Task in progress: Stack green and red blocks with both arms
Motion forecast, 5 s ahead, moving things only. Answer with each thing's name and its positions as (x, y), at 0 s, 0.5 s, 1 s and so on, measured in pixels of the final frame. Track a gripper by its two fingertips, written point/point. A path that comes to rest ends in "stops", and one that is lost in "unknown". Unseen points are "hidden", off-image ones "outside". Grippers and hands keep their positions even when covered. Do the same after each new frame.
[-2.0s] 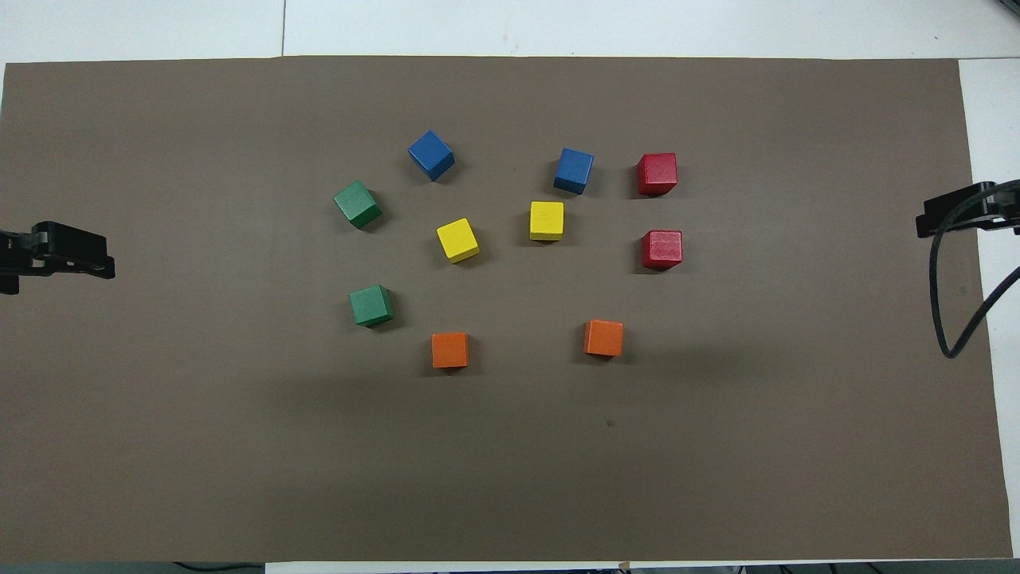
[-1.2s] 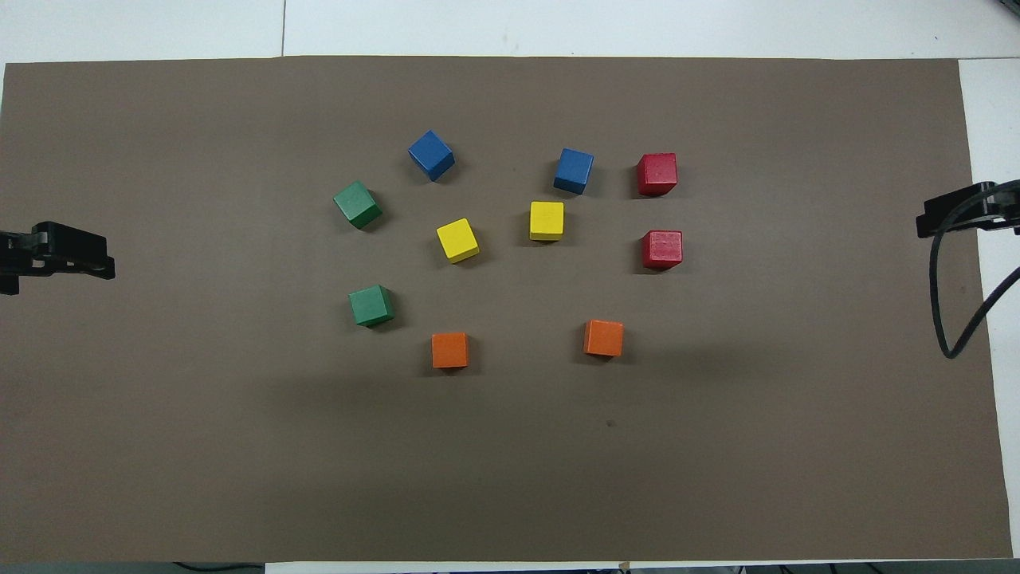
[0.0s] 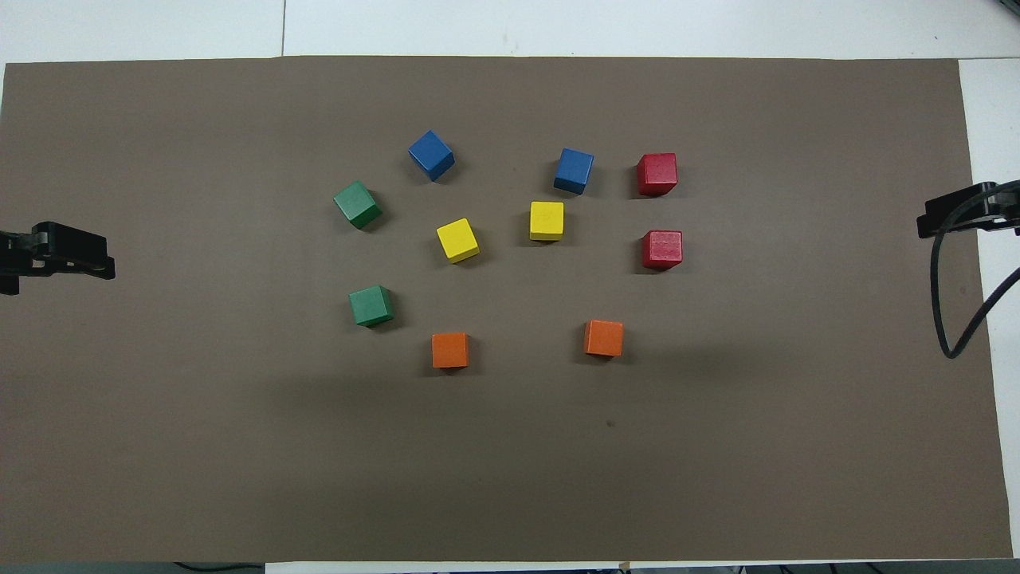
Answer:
red block: (661, 249) (661, 249) (661, 249) (661, 249) (661, 249) (661, 249) (661, 249) (661, 249) (661, 249) (661, 249) (695, 250)
robot's left gripper: (103, 268)/(13, 284) (103, 268)/(13, 284) (103, 268)/(13, 284) (103, 268)/(13, 284) (103, 268)/(13, 284) (106, 275)/(16, 290) (184, 264)/(100, 275) (334, 254)/(268, 268) (368, 270)/(311, 292) (389, 291)/(334, 311) (408, 301)/(354, 318)
robot's right gripper: (1016, 224)/(926, 227) (892, 220)/(812, 219) (831, 222)/(759, 214) (734, 226)/(669, 221) (694, 236)/(636, 231) (690, 248)/(634, 244) (689, 258)/(634, 253) (690, 257)/(640, 252) (686, 257)/(644, 253) (679, 252)/(647, 248) (718, 251)/(684, 252)

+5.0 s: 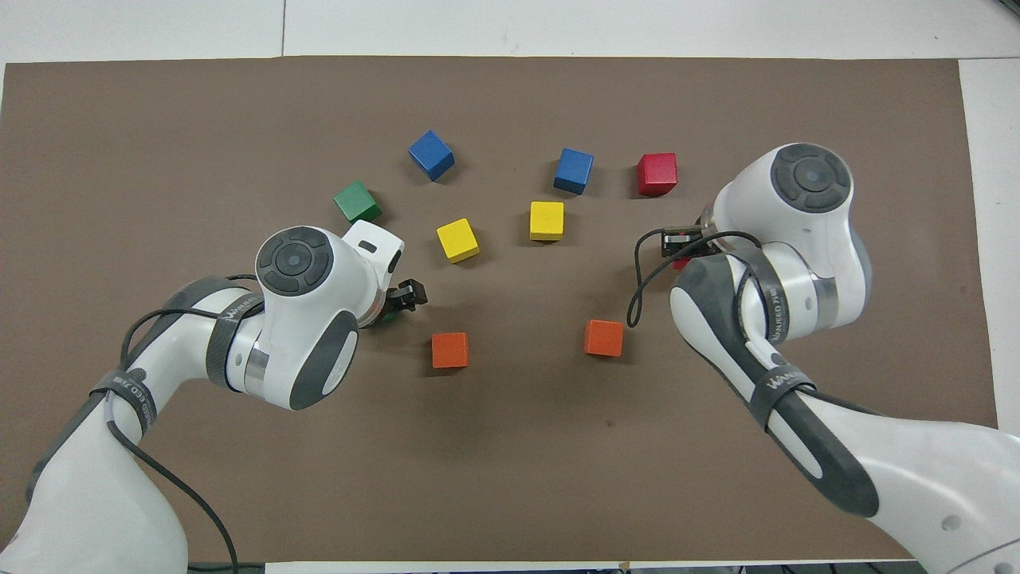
red block: (690, 250) (789, 241) (787, 240) (784, 234) (784, 234) (784, 234) hidden (784, 234) stops
green block: (371, 306) (376, 305) (340, 294) (204, 261) (180, 252) (194, 254) stops
robot's left gripper: (407, 301)/(354, 318) (401, 302)/(355, 315) (357, 292)/(324, 299) (221, 263)/(186, 266) (202, 256)/(169, 258) (213, 258)/(181, 260) (219, 258)/(179, 261) (207, 207)/(147, 219) (297, 150)/(241, 175) (349, 151)/(299, 179) (369, 177)/(322, 205)
robot's right gripper: (711, 252)/(678, 252) (814, 240)/(780, 246) (806, 239)/(774, 244) (802, 235)/(769, 239) (811, 235)/(762, 239) (788, 207)/(726, 208) (728, 186)/(668, 185) (694, 166)/(636, 167) (686, 166)/(631, 171) (683, 158)/(629, 163) (674, 165)/(634, 168)

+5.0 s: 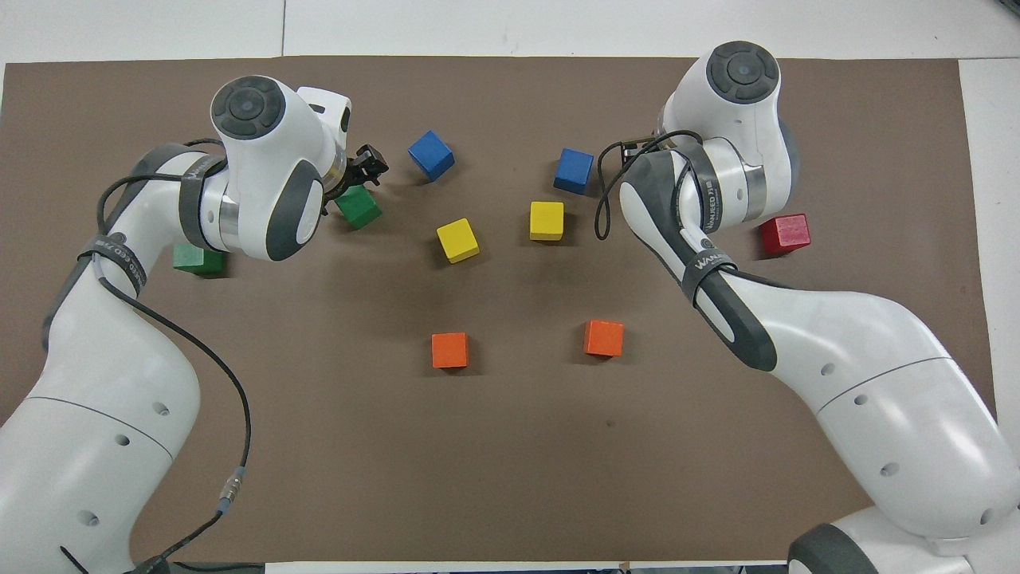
red block: hidden hidden (739, 185) (801, 212) (792, 228) (790, 228) (793, 224) (795, 223) stops
green block: (357, 204) (357, 204) (359, 206) (320, 198) (173, 218) (152, 238) (170, 245) stops
robot's left gripper: (371, 179)/(324, 207) (372, 184)/(328, 214) (372, 188)/(337, 212) (331, 186)/(301, 201) (193, 211)/(154, 216) (178, 233)/(143, 234) (189, 240)/(155, 241) (194, 242)/(160, 244) (195, 242)/(161, 244) (203, 239)/(146, 243) (185, 237)/(122, 242)
robot's right gripper: (672, 165)/(636, 168) (673, 168)/(641, 171) (747, 171)/(712, 177) (815, 199)/(781, 208) (813, 213)/(780, 222) (811, 209)/(778, 218) (813, 208)/(780, 216) (812, 209)/(779, 217) (812, 210)/(779, 216) (829, 206)/(771, 218) (869, 201)/(803, 211)

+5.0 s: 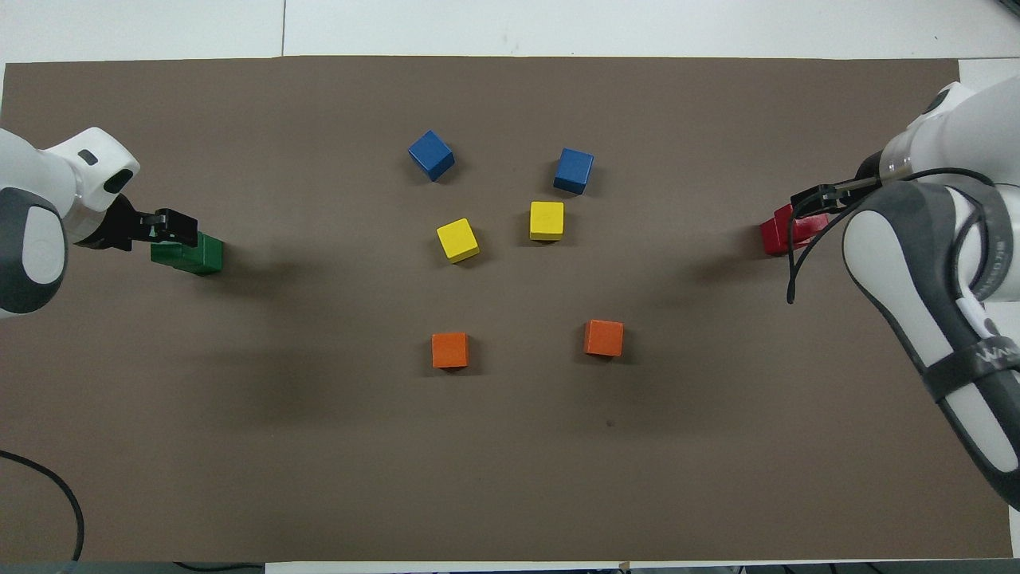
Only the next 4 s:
robot's left gripper: (188, 237)/(126, 242) (118, 255)/(42, 261) (113, 272)/(34, 278) (108, 253)/(29, 257) (119, 256)/(39, 260) (116, 264)/(36, 267) (125, 261)/(42, 261) (122, 255)/(39, 255) (122, 249)/(38, 249)
robot's right gripper: (866, 201)/(800, 210) (945, 237)/(865, 249) (983, 259)/(898, 269) (981, 250)/(896, 260) (994, 231)/(907, 242) stops

